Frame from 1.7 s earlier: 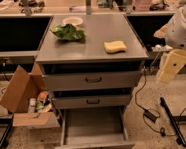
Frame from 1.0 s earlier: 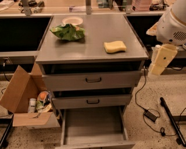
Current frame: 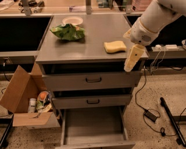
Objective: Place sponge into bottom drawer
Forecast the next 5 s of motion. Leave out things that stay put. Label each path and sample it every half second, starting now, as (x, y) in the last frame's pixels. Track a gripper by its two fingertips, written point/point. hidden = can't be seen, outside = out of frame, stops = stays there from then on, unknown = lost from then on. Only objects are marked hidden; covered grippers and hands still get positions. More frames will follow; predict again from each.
yellow sponge: (115, 47) (115, 47) (115, 47) (115, 47) (115, 47) (115, 47) (115, 47) (115, 47) (115, 47) (114, 41) (113, 46)
robot gripper: (127, 70)/(124, 36) (126, 69)/(123, 36) (127, 65)/(126, 34) (127, 61)/(128, 34) (125, 57)/(129, 34) (122, 54)/(128, 34) (120, 54)/(127, 35) (117, 53)/(122, 40) (116, 52)/(119, 42) (117, 48)/(119, 35) (117, 54)/(118, 38)

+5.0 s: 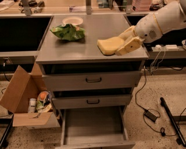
yellow sponge: (113, 46) (111, 51) (110, 64) (108, 80) (108, 87) (109, 94) (111, 106) (111, 114) (110, 120) (110, 126) (109, 129)
robot gripper: (117, 54)/(118, 38) (116, 59)/(116, 43) (115, 72)/(114, 55) (114, 87)/(112, 69) (113, 94)/(111, 76) (114, 101)/(112, 84) (115, 112)/(113, 96) (115, 120)/(113, 106) (114, 126)/(113, 113) (113, 131)/(112, 120) (112, 134)/(112, 124)

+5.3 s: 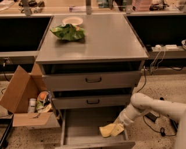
yellow sponge: (109, 130) (106, 131) (105, 131) (104, 131) (104, 130) (103, 129) (101, 129) (101, 128) (101, 128) (101, 128) (102, 131)
robot gripper: (112, 135)/(112, 125) (109, 135)/(109, 127) (108, 135)/(108, 127) (107, 134)/(107, 126) (106, 134)/(106, 126) (105, 133)/(106, 125) (103, 133)/(104, 125) (103, 132)/(104, 124) (103, 132)/(103, 124) (103, 132)/(104, 123) (103, 133)/(106, 121)

